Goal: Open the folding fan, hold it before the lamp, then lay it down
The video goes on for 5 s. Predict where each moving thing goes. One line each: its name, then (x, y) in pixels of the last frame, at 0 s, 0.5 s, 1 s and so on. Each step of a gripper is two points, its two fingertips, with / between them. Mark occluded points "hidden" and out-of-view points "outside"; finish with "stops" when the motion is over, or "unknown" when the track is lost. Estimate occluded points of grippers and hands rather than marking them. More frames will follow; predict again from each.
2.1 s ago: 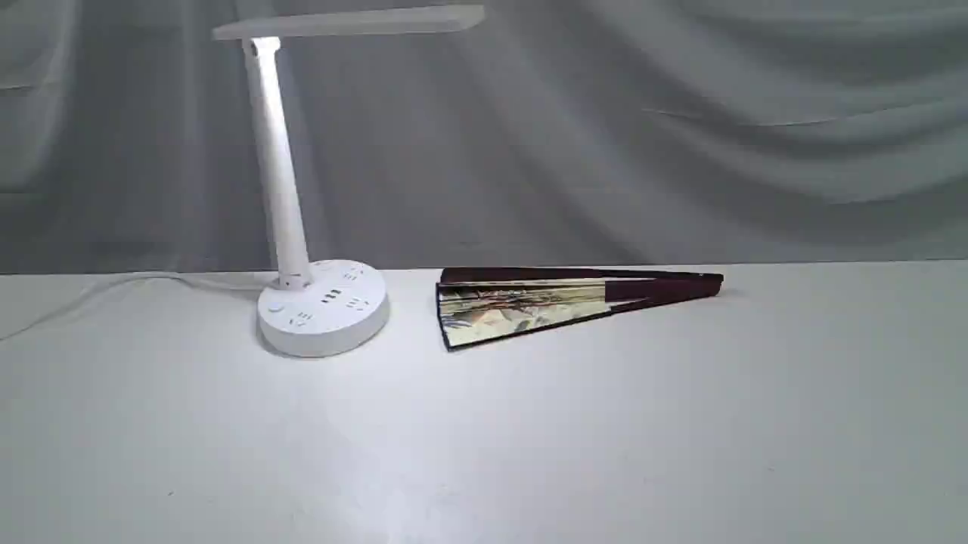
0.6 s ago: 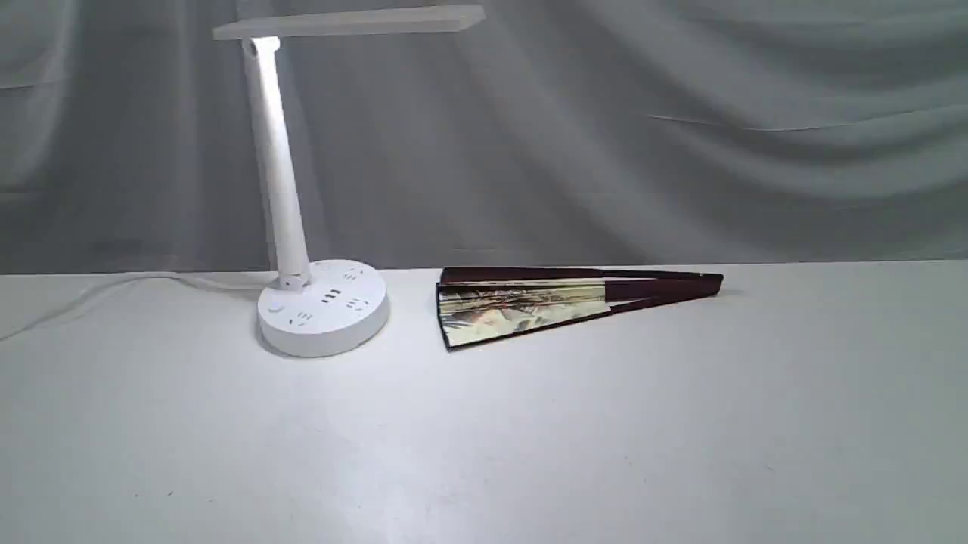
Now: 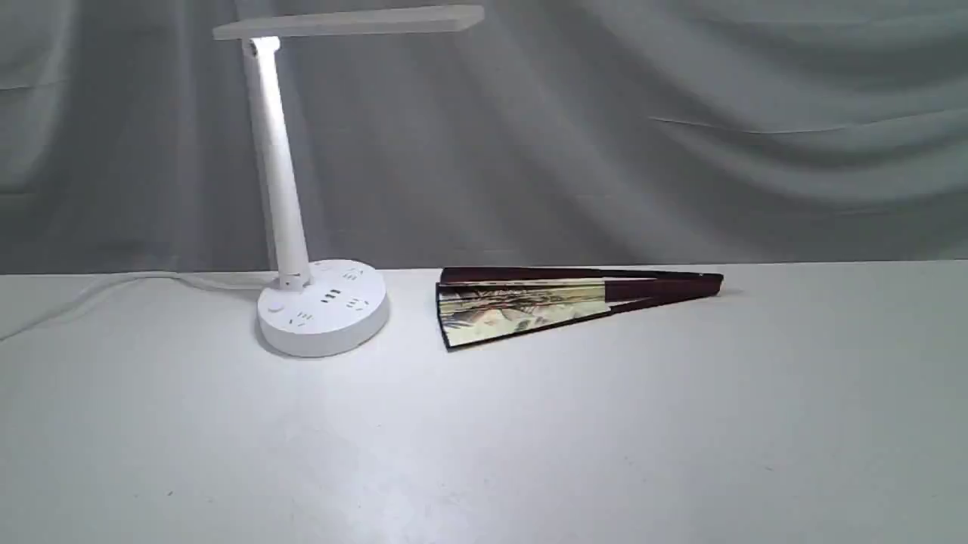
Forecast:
robot's left gripper: outside outside outside outside outside (31, 333)/(58, 331) (93, 348)/(117, 345) (103, 370)/(126, 367) (105, 356)/(128, 354) stops
robot's right gripper: outside outside outside outside (951, 275)/outside (860, 327)/(894, 325) (774, 283)/(820, 280) (710, 273)/(748, 275) (676, 246)/(697, 253) (658, 234)/(669, 237) (653, 244)/(664, 245)

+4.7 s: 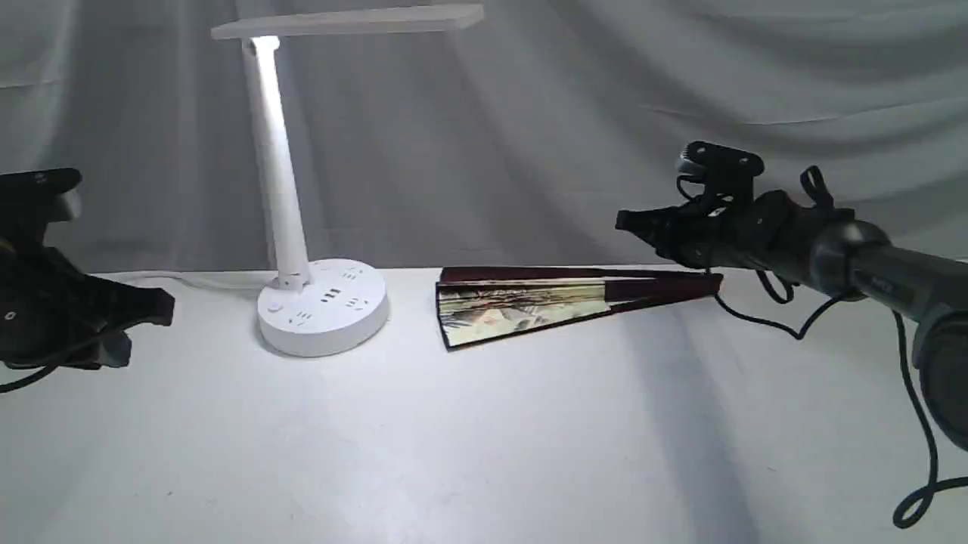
painted folding fan: (557, 304) (557, 304) (557, 304) (557, 304) (557, 304) (557, 304) (557, 304) (557, 305) (563, 314) (568, 322) (569, 325)
robot's right gripper: (654, 234)/(664, 236) (654, 252)/(665, 252) (657, 253)/(668, 253) (658, 272)/(669, 271) (655, 264)/(666, 264) (573, 274)/(584, 273) (553, 295)/(562, 293) (539, 312)/(547, 309) (544, 330)/(551, 327) (551, 325)/(558, 322) (554, 338)/(561, 335)

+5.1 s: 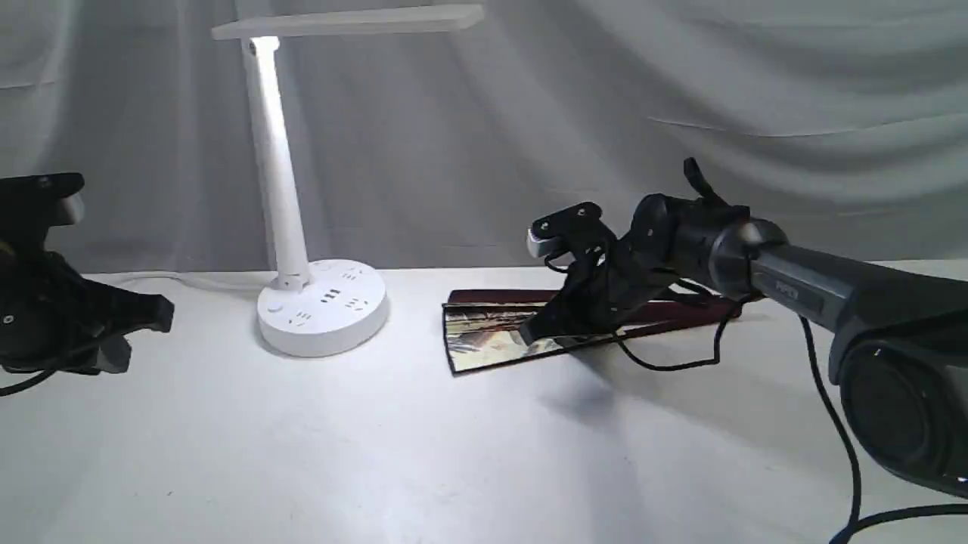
painted folding fan: (569, 325) (563, 355) (564, 351) (564, 351) (564, 351) (570, 363) (568, 377) (555, 393) (536, 410) (529, 412) (524, 412)
robot's left gripper: (104, 360)/(128, 358) (103, 375)/(126, 373) (183, 391)/(205, 391) (182, 391)/(204, 392) (183, 387)/(205, 389) (183, 386)/(205, 387) (183, 386)/(205, 387) (182, 388)/(204, 390) (179, 400)/(202, 401) stops
robot's right gripper: (553, 340)/(561, 337) (552, 375)/(557, 373) (510, 416)/(511, 415) (593, 332)/(611, 328) (698, 280)/(720, 284) (716, 351)/(732, 352) (705, 392)/(719, 394) (711, 436)/(718, 437) (678, 493)/(686, 494) (657, 435)/(666, 435) (603, 381)/(629, 390)

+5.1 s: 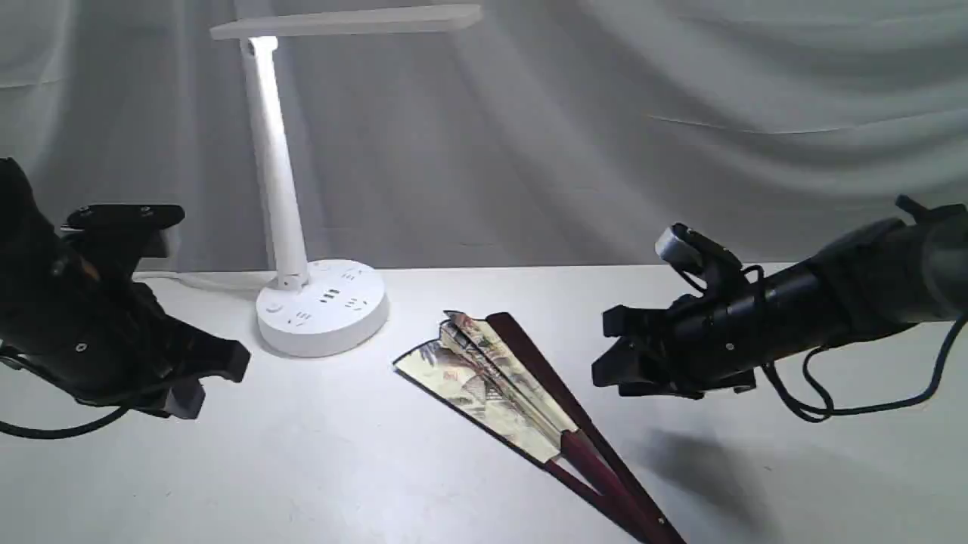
painted folding fan: (523, 413) (523, 413) (523, 413) (527, 405) (532, 391) (540, 372) (551, 339) (550, 339) (547, 326) (528, 319) (521, 321)
robot's left gripper: (178, 404)/(200, 405) (179, 402)/(201, 403) (179, 399)/(202, 401) (179, 399)/(202, 401) (179, 399)/(202, 401) (179, 399)/(202, 401) (196, 368)/(217, 371) (272, 330)/(293, 337) (260, 305)/(276, 307) (314, 371)/(350, 345) (423, 366)/(435, 317)
robot's right gripper: (595, 376)/(620, 386) (568, 378)/(588, 392) (559, 400)/(580, 415) (543, 406)/(563, 421) (547, 410)/(554, 415) (573, 357)/(575, 362) (581, 322)/(583, 327) (581, 329)/(583, 334) (583, 305)/(585, 311) (559, 306)/(561, 312) (553, 307)/(555, 313)

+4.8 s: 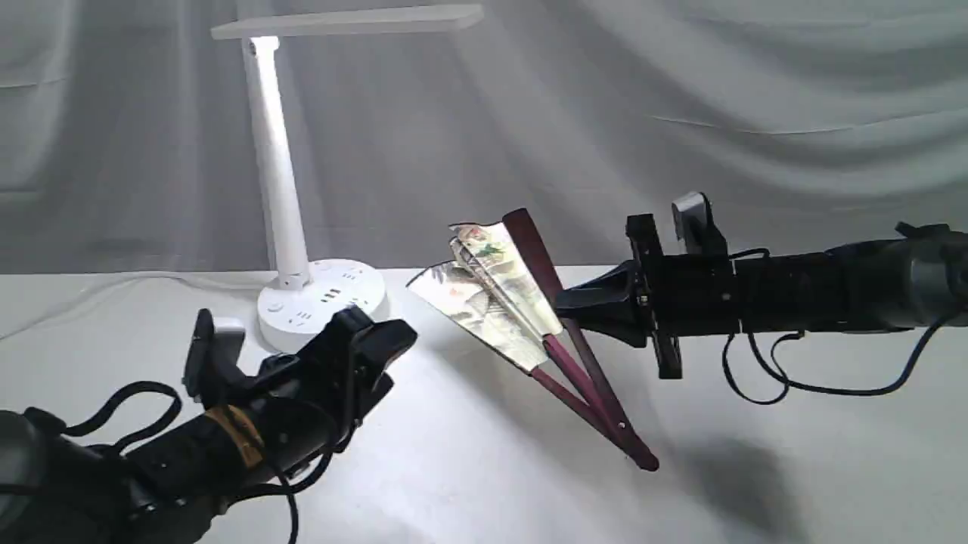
painted folding fan: (523, 320) (517, 322) (505, 325) (495, 328) (495, 329) (505, 342) (523, 363) (519, 339) (525, 307) (562, 283) (606, 272)
robot's left gripper: (378, 378)/(403, 333) (448, 365)/(447, 312) (467, 356)/(458, 305) (478, 345)/(471, 312) (480, 330)/(480, 328) (492, 335)/(491, 333) (505, 349)/(505, 348) (497, 348)/(497, 346) (481, 315)/(480, 314) (464, 301)/(464, 299) (476, 302)/(476, 300)
robot's right gripper: (555, 306)/(557, 312) (550, 308)/(552, 313) (538, 311)/(540, 316) (526, 314)/(528, 320) (526, 314)/(528, 320) (522, 304)/(532, 331) (522, 319)/(531, 346) (525, 319)/(526, 323) (562, 278)/(562, 283) (665, 253)/(665, 258) (763, 263)/(762, 268)

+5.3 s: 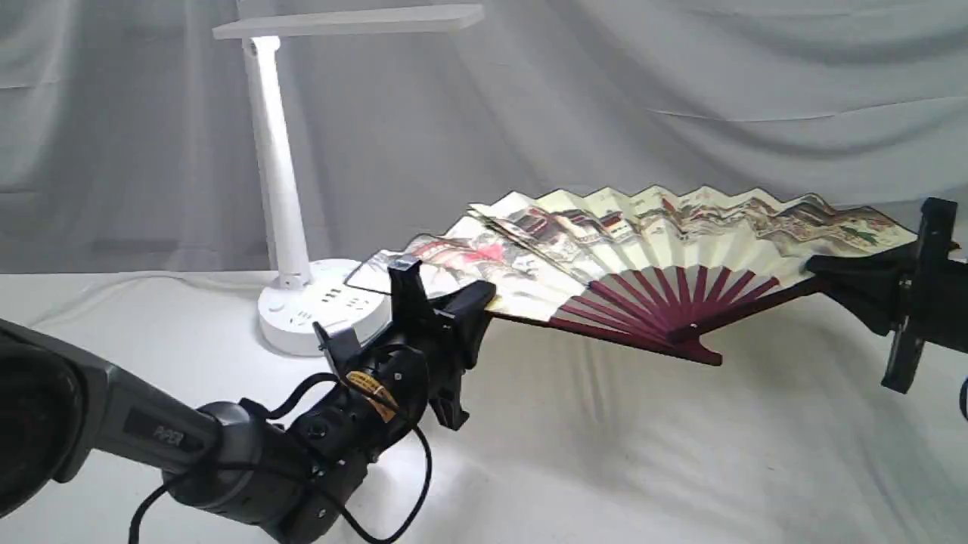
painted folding fan: (629, 266) (682, 260) (692, 267) (685, 270) (650, 265) (600, 237) (542, 193) (490, 162) (469, 166) (457, 146) (451, 118)
robot's left gripper: (490, 289)/(489, 287) (517, 279)/(516, 277) (525, 285)/(525, 283) (519, 280)/(518, 278) (477, 286)/(477, 283) (427, 277)/(426, 273) (358, 246)/(357, 242) (301, 222)/(299, 218) (283, 220)/(279, 214) (261, 179)/(258, 173) (252, 167)/(248, 161)
robot's right gripper: (809, 269)/(808, 274) (886, 282)/(885, 288) (910, 306)/(909, 312) (910, 307)/(909, 314) (861, 298)/(860, 305) (826, 257)/(825, 266) (781, 216)/(780, 225) (706, 171)/(706, 180) (687, 177)/(687, 186) (689, 149)/(688, 159) (699, 109)/(698, 119)

